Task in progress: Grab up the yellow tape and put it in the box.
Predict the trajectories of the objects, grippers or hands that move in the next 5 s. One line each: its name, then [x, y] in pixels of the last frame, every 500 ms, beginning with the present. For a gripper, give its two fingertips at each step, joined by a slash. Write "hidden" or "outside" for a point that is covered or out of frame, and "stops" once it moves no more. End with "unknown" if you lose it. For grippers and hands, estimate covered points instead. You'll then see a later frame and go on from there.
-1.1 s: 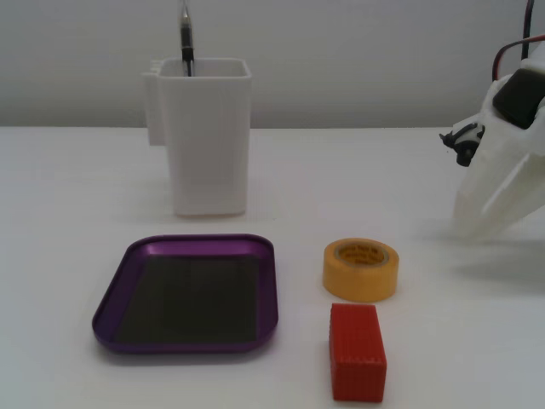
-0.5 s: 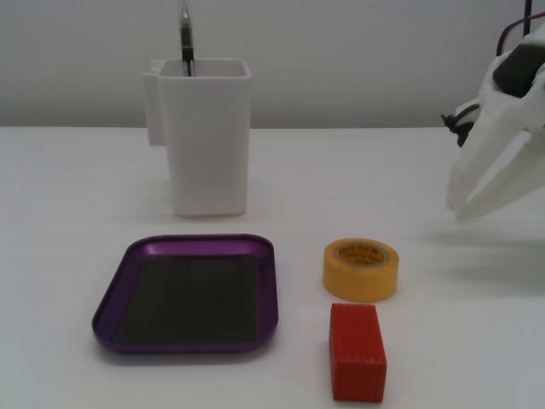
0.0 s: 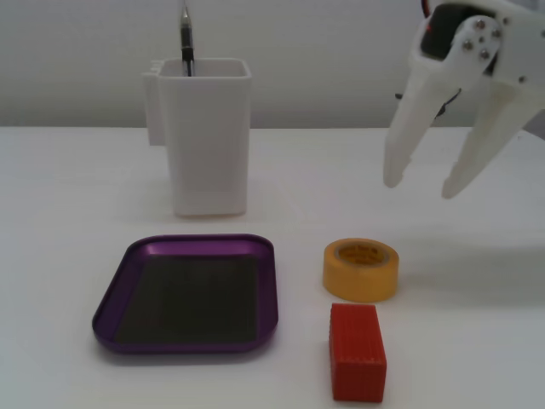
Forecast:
yellow tape roll: [360, 270] [360, 270] [361, 269] [372, 263] [332, 236] [195, 187] [174, 249] [184, 299] stops
white robot gripper: [390, 186]/[447, 197] [376, 224]/[436, 225] [369, 257]/[427, 253] [379, 268]/[422, 269] [348, 241]/[372, 248] [217, 192]/[239, 207] [195, 246]/[220, 258] [205, 227]/[246, 235] [196, 94]/[250, 111] outside outside

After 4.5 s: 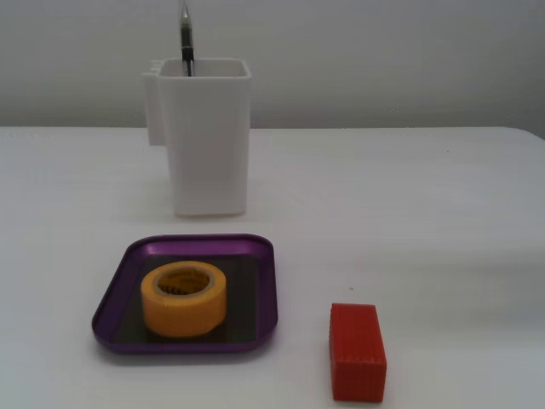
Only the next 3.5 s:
white robot gripper: outside outside [428, 170]/[471, 197] [446, 204]/[472, 222] [464, 239]/[473, 247] stops

